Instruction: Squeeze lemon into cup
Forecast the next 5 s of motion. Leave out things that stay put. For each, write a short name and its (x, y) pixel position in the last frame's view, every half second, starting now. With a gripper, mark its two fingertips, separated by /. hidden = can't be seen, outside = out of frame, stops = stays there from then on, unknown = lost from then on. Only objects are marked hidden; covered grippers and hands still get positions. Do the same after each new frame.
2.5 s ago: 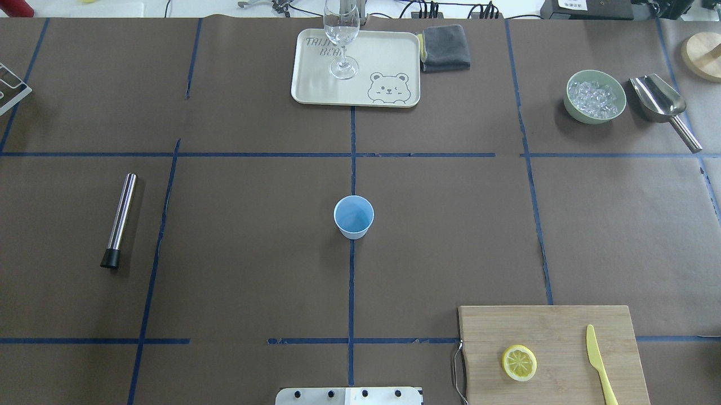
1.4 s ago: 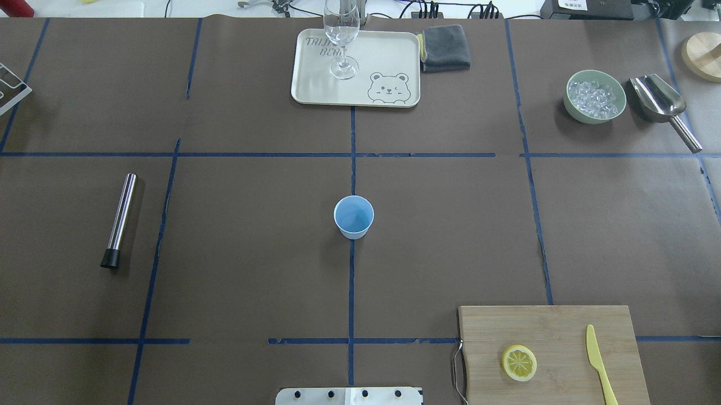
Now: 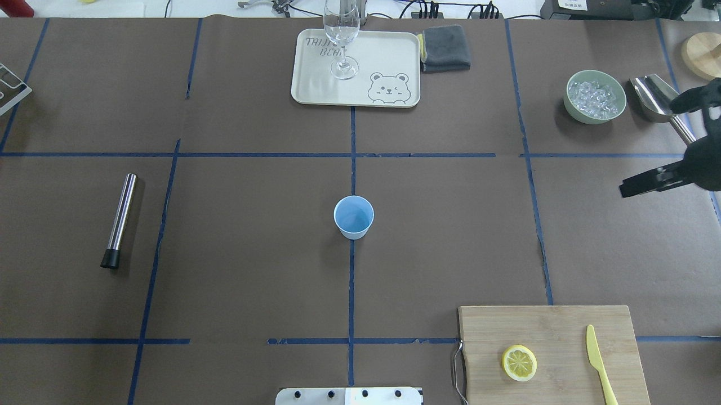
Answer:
robot's right gripper: (625, 191)/(672, 180) (532, 260)/(582, 256) (495, 320)/(543, 318) (483, 345)/(529, 342) (482, 349)/(528, 346) (489, 350)/(535, 347) (498, 363)/(544, 357) (498, 367)/(543, 361) (498, 369)/(542, 363) (497, 370)/(540, 364) (500, 365)/(530, 361)

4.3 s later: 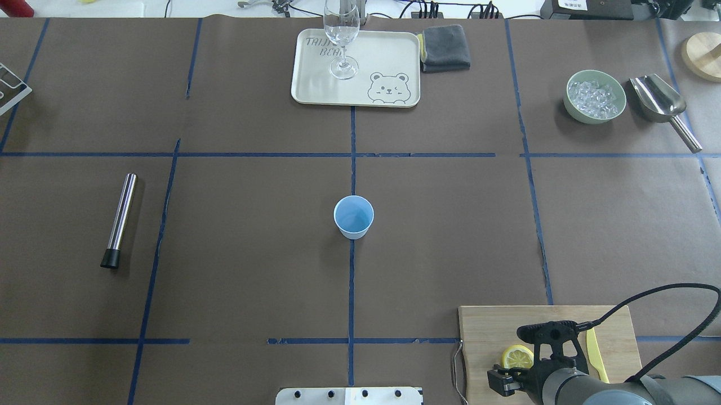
lemon slice: (519, 362) (513, 354) (507, 345) (501, 337) (447, 292) (387, 238) (351, 206) (351, 210) (350, 215) (350, 219) (350, 222)
robot's right gripper: (497, 370)/(542, 364) (498, 367)/(533, 363) (498, 361)/(524, 358) (490, 346)/(512, 344) (436, 316)/(457, 317) (373, 238)/(394, 240) (341, 200)/(359, 202) (346, 209)/(364, 210) (346, 217)/(359, 218) (328, 216)/(374, 218) (349, 209)/(396, 207)

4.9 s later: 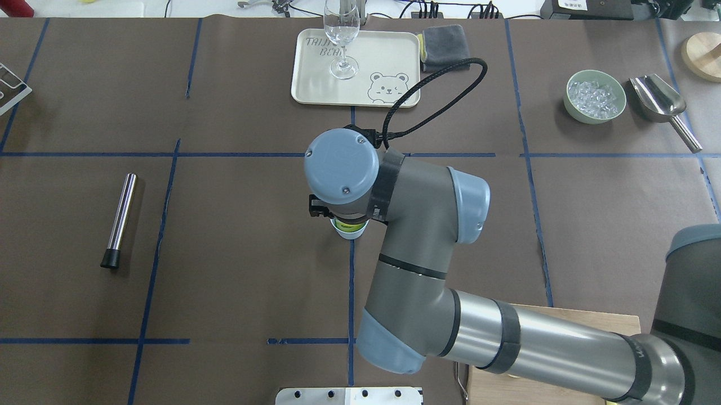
robot's left gripper: outside outside outside outside outside (22, 126)/(62, 131) (84, 86)/(118, 96) (93, 109)/(127, 118) (118, 157)/(157, 157) (109, 179)/(145, 179) (112, 186)/(146, 186)
robot's right gripper: (335, 214)/(382, 213) (422, 179)/(468, 168) (539, 143)/(582, 125) (698, 168)/outside outside outside outside stops

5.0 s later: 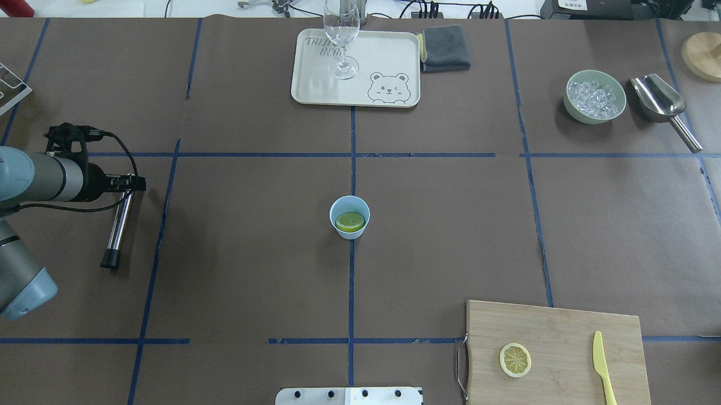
steel muddler with black tip: (119, 220) (129, 219) (138, 217) (167, 183) (219, 129) (273, 110) (319, 110) (343, 140) (354, 165) (356, 174) (359, 164)
robot's left gripper: (112, 186)/(146, 186) (129, 191)/(149, 190) (143, 187)/(154, 187) (174, 149)/(185, 150) (227, 81)/(237, 86) (278, 64)/(286, 73) (327, 65)/(337, 76) (354, 109)/(364, 120) (366, 131)/(377, 142) (366, 143)/(376, 152) (366, 152)/(375, 162)

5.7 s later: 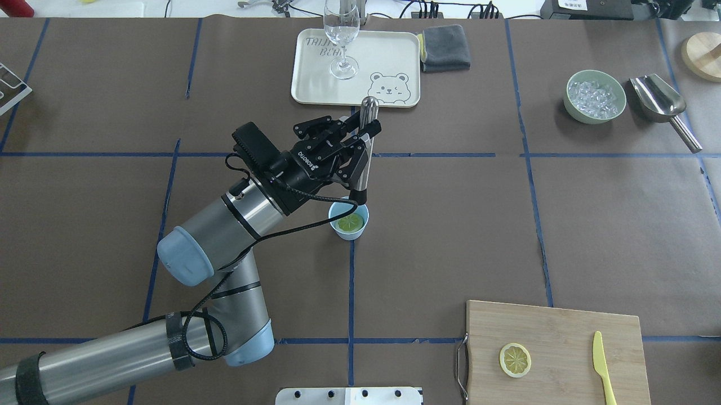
steel muddler with black tip: (364, 151) (322, 150) hidden hidden (95, 162) (79, 192) (84, 209) (97, 219) (109, 222) stops
robot's left gripper: (369, 113)/(380, 123) (330, 111)/(343, 119) (290, 118)/(302, 125) (223, 119)/(235, 127) (134, 125)/(147, 132) (98, 166)/(110, 171) (98, 176)/(111, 177) (108, 189)/(121, 190) (119, 192)/(131, 193) (106, 187)/(143, 193) (36, 143)/(74, 163)

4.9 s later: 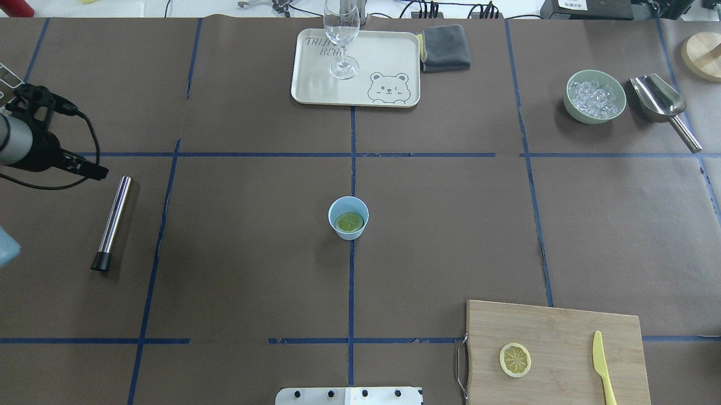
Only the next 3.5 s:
robot's left gripper: (66, 157)/(104, 173) outside outside outside outside stops

